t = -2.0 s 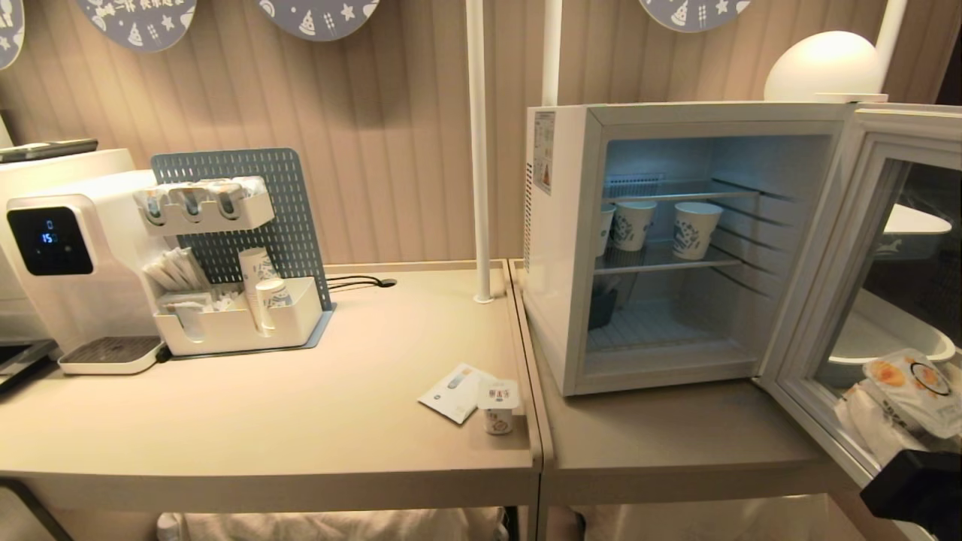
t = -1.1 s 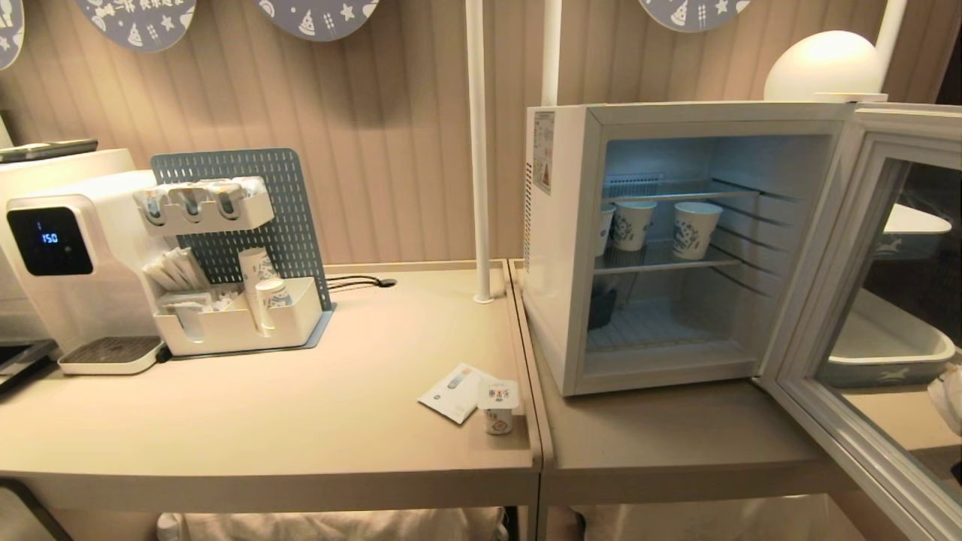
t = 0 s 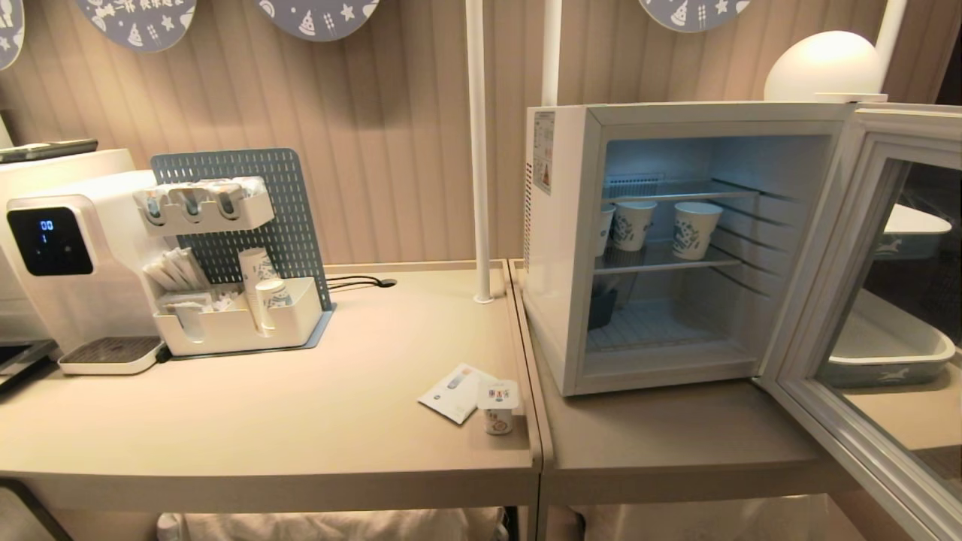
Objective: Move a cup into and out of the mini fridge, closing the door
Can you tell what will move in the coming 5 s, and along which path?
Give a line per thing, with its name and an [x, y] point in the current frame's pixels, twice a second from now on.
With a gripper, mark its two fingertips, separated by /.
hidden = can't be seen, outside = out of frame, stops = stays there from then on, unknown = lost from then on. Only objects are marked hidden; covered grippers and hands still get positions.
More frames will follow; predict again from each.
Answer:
white mini fridge door with glass window: [917, 316] [917, 316] [917, 316] [917, 316] [917, 316] [917, 316] [917, 313] [914, 294] [912, 275] [941, 275] [956, 275]

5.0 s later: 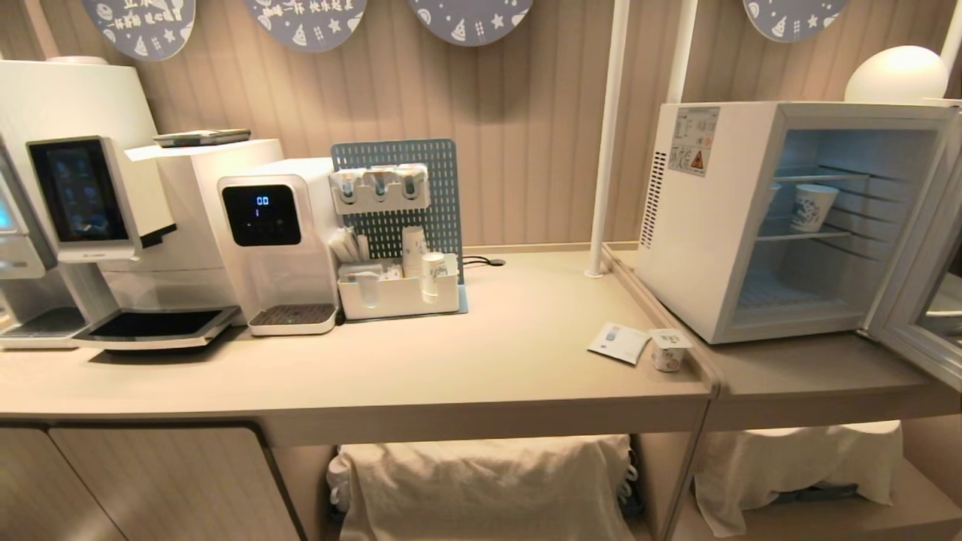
small yogurt cup with orange-marked lid: hidden hidden hidden hidden hidden [818, 352] [741, 338] [689, 350] [679, 365] stops
robot's right gripper: outside outside outside outside outside [861, 368]/[893, 366] [711, 349]/[735, 349] [661, 343]/[680, 343] [662, 358]/[682, 357] [651, 358]/[695, 358] [654, 358]/[710, 356]

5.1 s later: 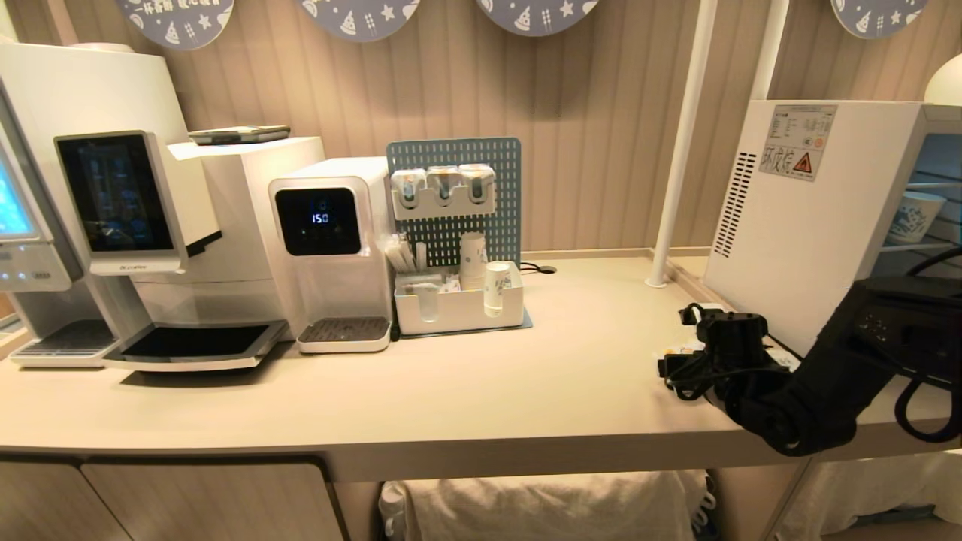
small yogurt cup with orange-marked lid: [681, 370] [681, 370] [681, 370] [681, 370] [681, 370] [681, 370] [681, 370] [679, 366] [664, 352] [623, 353] [570, 355]
white mini fridge door with glass window: hidden hidden hidden hidden hidden hidden hidden hidden [959, 309] [959, 285] [954, 280]
robot's right gripper: [656, 357]/[713, 356] [675, 357]/[743, 356] [777, 343]/[807, 343] outside stops

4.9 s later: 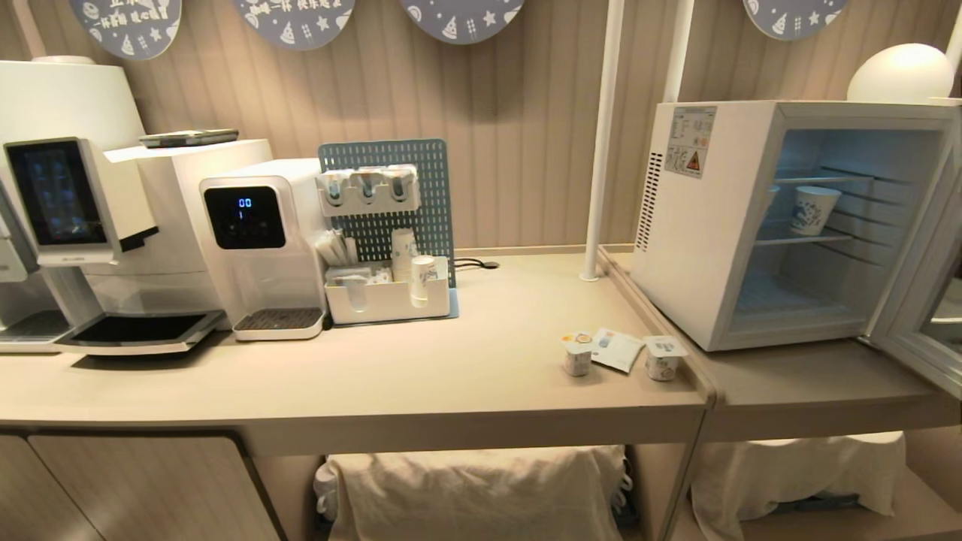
small yogurt cup with orange-marked lid: [577, 355] [524, 356] [472, 357] [419, 358] [367, 360] [320, 362] [304, 361] [254, 362] [239, 362] stops
white mini fridge door with glass window: [956, 280] [939, 280] [903, 282] [857, 283] [810, 287] [761, 290] [735, 290] [667, 291] [636, 290] stops
robot's right gripper: outside outside outside outside outside outside outside outside outside outside [751, 323]/[752, 324]

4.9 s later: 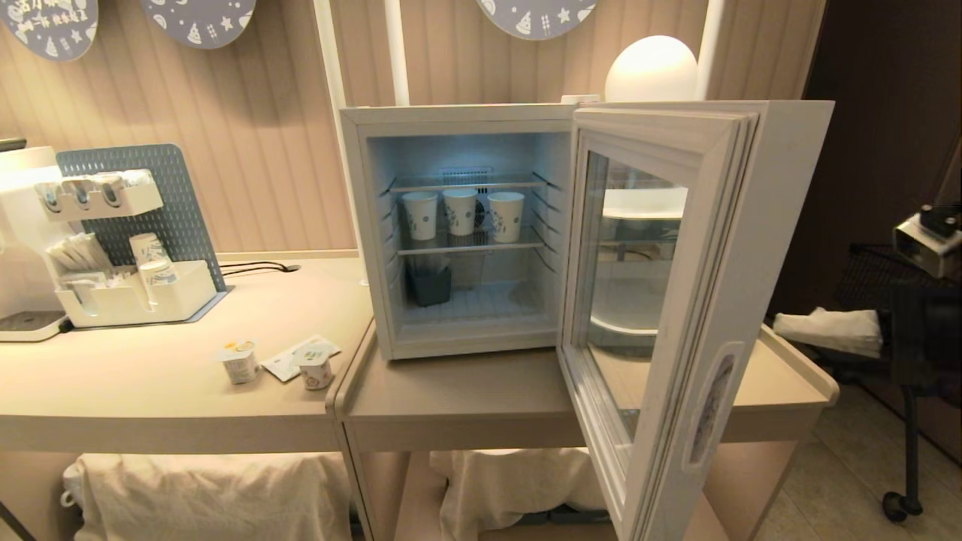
white mini fridge door with glass window: [639, 290] [585, 292] [517, 279] [479, 258] [471, 245] stops
robot's right gripper: [770, 328]/[770, 329] [638, 294]/[639, 295] [536, 203]/[538, 204] [490, 197]/[492, 197] [512, 230]/[513, 230] [536, 226]/[538, 226] [826, 84]/[829, 85] outside stops

